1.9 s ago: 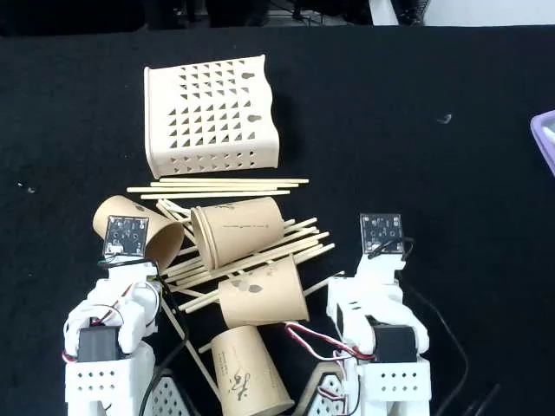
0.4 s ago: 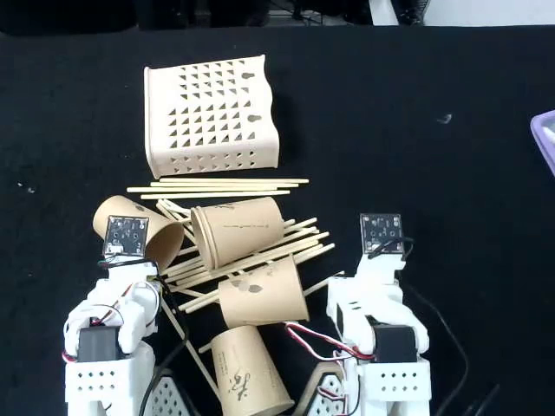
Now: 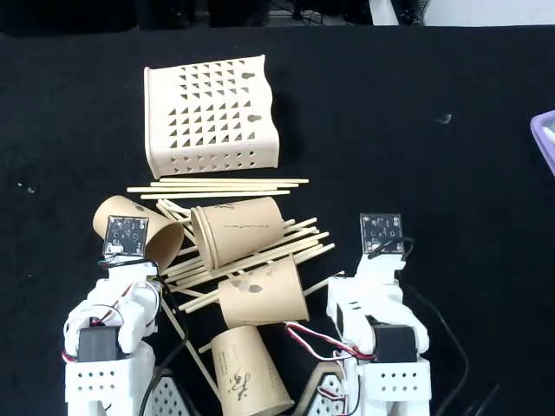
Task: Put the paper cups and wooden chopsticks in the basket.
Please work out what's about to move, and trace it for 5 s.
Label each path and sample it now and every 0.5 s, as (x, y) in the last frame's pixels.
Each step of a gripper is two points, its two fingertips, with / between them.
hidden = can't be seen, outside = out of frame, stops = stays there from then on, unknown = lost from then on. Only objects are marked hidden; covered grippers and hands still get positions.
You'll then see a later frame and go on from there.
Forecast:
beige plastic basket: (211, 117) (211, 117) (211, 117) (211, 117) (211, 117) (211, 117) (211, 117) (211, 117) (211, 117) (211, 117) (184, 110)
left gripper: (153, 277)/(142, 277) (153, 277)/(142, 277) (153, 277)/(142, 277) (153, 277)/(142, 277) (164, 277)/(154, 277) (115, 243)/(100, 257) (50, 200)/(29, 231) (59, 171)/(27, 195) (112, 151)/(74, 158) (145, 135)/(114, 136) (133, 130)/(108, 132)
right gripper: (356, 270)/(366, 270) (356, 270)/(366, 270) (356, 270)/(366, 270) (356, 270)/(366, 270) (356, 270)/(366, 270) (365, 234)/(376, 234) (378, 188)/(388, 187) (376, 153)/(402, 148) (352, 153)/(392, 145) (326, 180)/(363, 174) (325, 184)/(361, 177)

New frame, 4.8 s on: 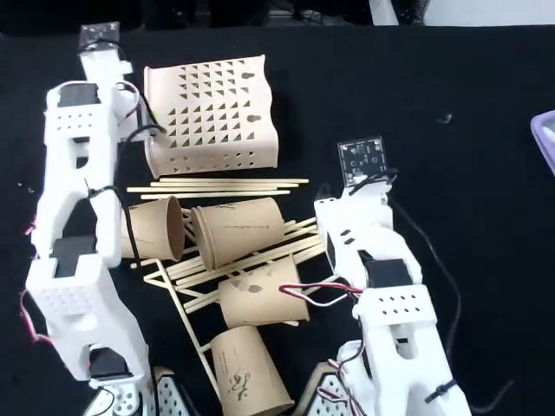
beige plastic basket: (211, 117) (143, 101) (103, 91) (103, 90) (104, 90) (108, 90) (167, 89) (202, 92) (202, 102) (202, 112) (201, 118)
left gripper: (156, 130)/(130, 130) (99, 130)/(75, 134) (64, 130)/(42, 137) outside (74, 82)/(48, 95) (97, 90)/(76, 100) (142, 91)/(122, 100) (167, 91)/(148, 99) (162, 90)/(145, 96) (157, 89)/(142, 93) (156, 95)/(136, 96)

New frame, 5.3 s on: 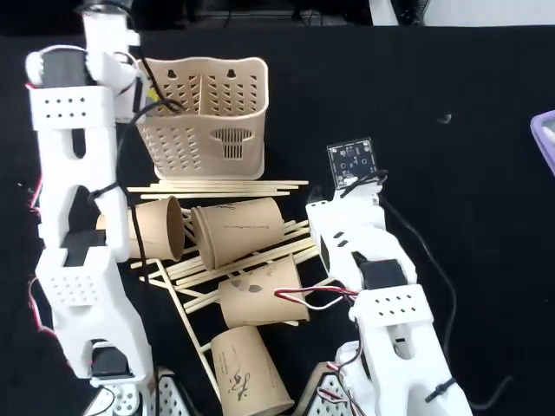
stacked brown paper cups: (236, 232) (236, 232) (236, 232) (236, 232) (246, 247) (253, 259) (253, 262) (253, 265) (248, 217) (229, 107) (224, 68)
brown paper cup: (142, 230) (142, 230) (142, 230) (139, 230) (133, 230) stops
brown paper cup: (265, 294) (265, 294) (265, 294) (265, 294) (272, 297) (291, 303) (315, 308) (338, 313) (347, 315) stops
brown paper cup: (248, 375) (248, 375) (248, 375) (248, 375) (253, 376) (260, 377) (266, 377) (272, 376) stops
pile of wooden chopsticks: (234, 250) (234, 250) (234, 250) (234, 250) (234, 254) (234, 259) (235, 262) (236, 266) stops
left gripper: (158, 98)/(128, 97) (126, 86)/(87, 90) (110, 174)/(82, 184) (100, 218)/(79, 230) (94, 225)/(75, 238) stops
right gripper: (316, 186)/(351, 178) (319, 188)/(354, 179) (253, 227)/(282, 206) (208, 250)/(231, 225) (222, 254)/(236, 239) (246, 252)/(254, 244) (256, 251)/(265, 243) (266, 249)/(276, 242) (270, 193)/(283, 188) (256, 82)/(270, 79) (249, 50)/(262, 47)

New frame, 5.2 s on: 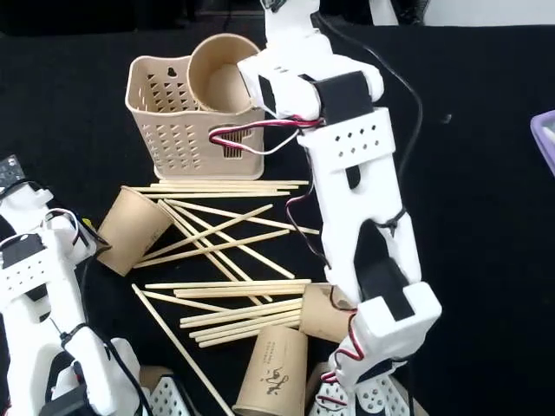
stacked brown paper cups: (226, 76) (229, 92) stops
brown paper cup: (347, 315) (347, 315) (347, 315) (340, 311) (327, 306) (263, 289) (235, 285) (219, 284) (227, 287) (240, 181) (239, 74)
right gripper: (251, 62)/(262, 57) (287, 77)/(321, 65) (347, 207)/(376, 191) (358, 270)/(378, 249) (353, 307)/(364, 280) (290, 303)/(301, 273) (266, 301)/(273, 269) (250, 288)/(252, 265) (251, 281)/(257, 268) (268, 167)/(279, 160) (270, 54)/(283, 52)

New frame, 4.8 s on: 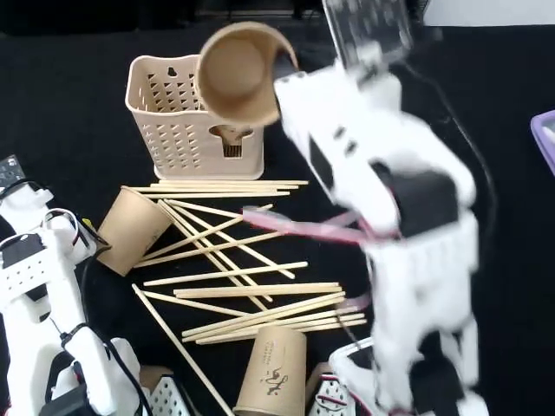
brown paper cup: (246, 75) (229, 73) (228, 81) stops
left gripper: (92, 226)/(74, 239) (92, 226)/(74, 239) (92, 226)/(74, 239) (92, 226)/(74, 239) (92, 226)/(74, 239) (87, 226)/(69, 240) (52, 231)/(38, 247) (40, 237)/(28, 253) (40, 233)/(28, 250) (30, 228)/(19, 246) (178, 282)/(165, 272)
right gripper: (281, 51)/(295, 50) (254, 59)/(266, 54) (258, 61)/(284, 52) (290, 142)/(320, 125) (283, 328)/(291, 300) (271, 380)/(263, 352) (264, 383)/(258, 355) (258, 383)/(258, 357) (276, 345)/(283, 324) (258, 315)/(272, 291) (433, 257)/(453, 263)

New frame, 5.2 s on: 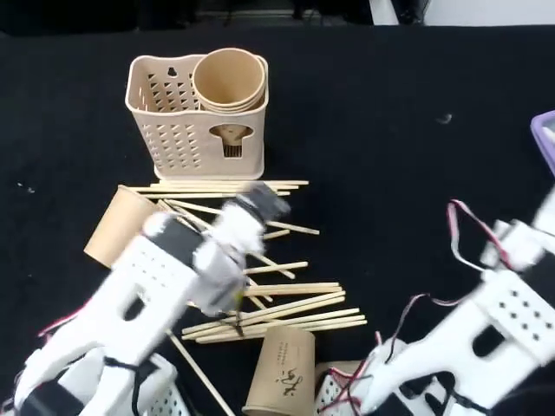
brown paper cup: (283, 375) (289, 374) (289, 371) (295, 358) (285, 306) (241, 216) (197, 126) (207, 104) (218, 82) (225, 71) (228, 75)
left gripper: (238, 303)/(224, 282) (283, 385)/(274, 348) (285, 395)/(277, 367) (282, 389)/(279, 372) (265, 334)/(262, 322) (212, 242)/(207, 236) (159, 149)/(151, 149) (177, 122)/(167, 118) (195, 94)/(183, 88) (209, 77)/(193, 69) (219, 75)/(195, 69)
right gripper: (503, 234)/(526, 251) outside outside outside outside outside outside outside outside (387, 241)/(410, 245) (380, 247)/(404, 249)

